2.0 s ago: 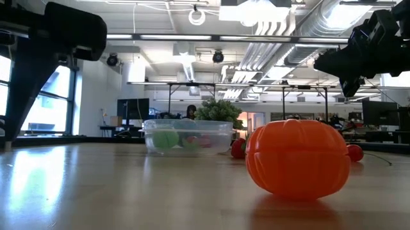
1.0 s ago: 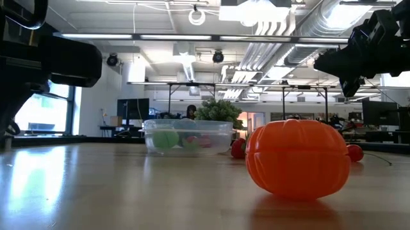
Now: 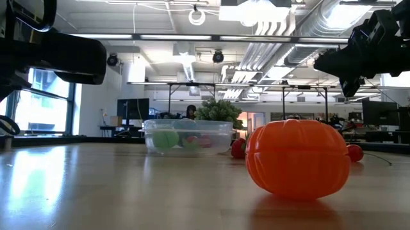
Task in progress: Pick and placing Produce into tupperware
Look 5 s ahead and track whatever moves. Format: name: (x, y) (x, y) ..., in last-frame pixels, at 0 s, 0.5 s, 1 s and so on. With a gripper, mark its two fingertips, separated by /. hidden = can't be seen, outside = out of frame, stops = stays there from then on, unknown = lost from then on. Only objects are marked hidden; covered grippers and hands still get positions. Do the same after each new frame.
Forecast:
robot's left gripper: outside outside (6, 100)/(22, 99) (134, 39)/(145, 38) (152, 78)/(162, 79) (140, 75)/(173, 74) (157, 89)/(180, 89) (169, 89)/(179, 87) (172, 89)/(173, 85) (179, 115)/(176, 115) (181, 137)/(178, 141)

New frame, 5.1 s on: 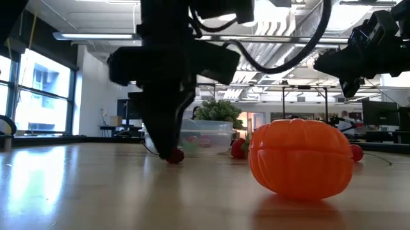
dark red cherry with stem: (174, 157) (174, 157) (174, 157) (174, 156) (174, 156) (177, 144) (182, 127) (185, 128) (187, 130) (187, 135) (186, 136)
robot's left gripper: (177, 139)/(173, 144) (181, 141)/(179, 146) (180, 143)/(177, 147) (179, 143)/(178, 146) (179, 143)/(178, 144) (178, 142)/(177, 143) (190, 84)/(189, 82) (206, 78)/(206, 77) (187, 116)/(187, 115) (187, 121)/(187, 121) (185, 121)/(185, 121)

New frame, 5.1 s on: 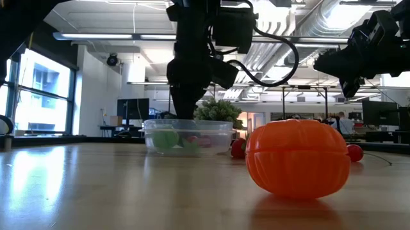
robot's left gripper: (185, 121)/(185, 121) (183, 119)/(184, 119) (147, 53)/(147, 37) outside outside outside outside outside outside (15, 161)/outside (16, 161)/outside

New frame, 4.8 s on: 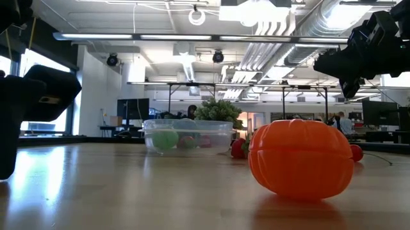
reddish toy fruit: hidden hidden hidden hidden hidden (159, 59) (201, 43) (180, 93) (156, 112) (162, 123) (165, 131)
robot's left gripper: (18, 160)/outside (21, 147)/outside (24, 170)/outside (2, 188)/outside (0, 191)/outside (131, 92)/(108, 99) (220, 36)/(218, 34) (184, 92)/(188, 89) (159, 110)/(164, 109) (161, 125)/(164, 125) (167, 123)/(171, 123)

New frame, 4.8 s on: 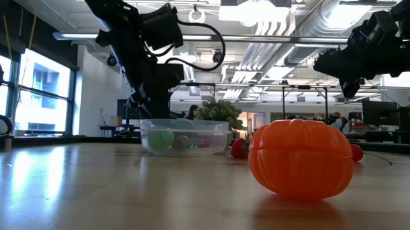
robot's left gripper: (167, 123)/(170, 123) (166, 124)/(172, 123) (169, 109)/(174, 105) (170, 50)/(171, 41) outside (88, 33)/(80, 25) (122, 44)/(120, 38) (99, 45)/(93, 39) stops
robot's right gripper: (315, 66)/(314, 68) (315, 66)/(314, 68) (315, 66)/(314, 68) (315, 66)/(314, 68) (315, 66)/(314, 68) (315, 66)/(314, 68) (315, 66)/(314, 68) (315, 66)/(314, 68) (315, 66)/(314, 68) (315, 66)/(314, 68) (316, 36)/(315, 38)

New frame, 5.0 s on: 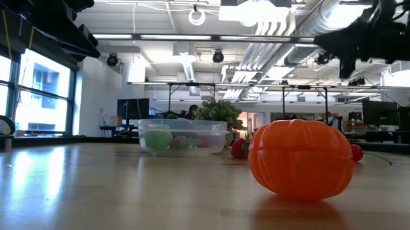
robot's right gripper: (316, 36)/(315, 38) (316, 15)/(316, 18) (304, 29)/(305, 31) (304, 65)/(304, 68) (282, 89)/(284, 94) (265, 114)/(268, 116) (242, 145)/(246, 144) (239, 154)/(244, 154) (237, 152)/(243, 152) stops

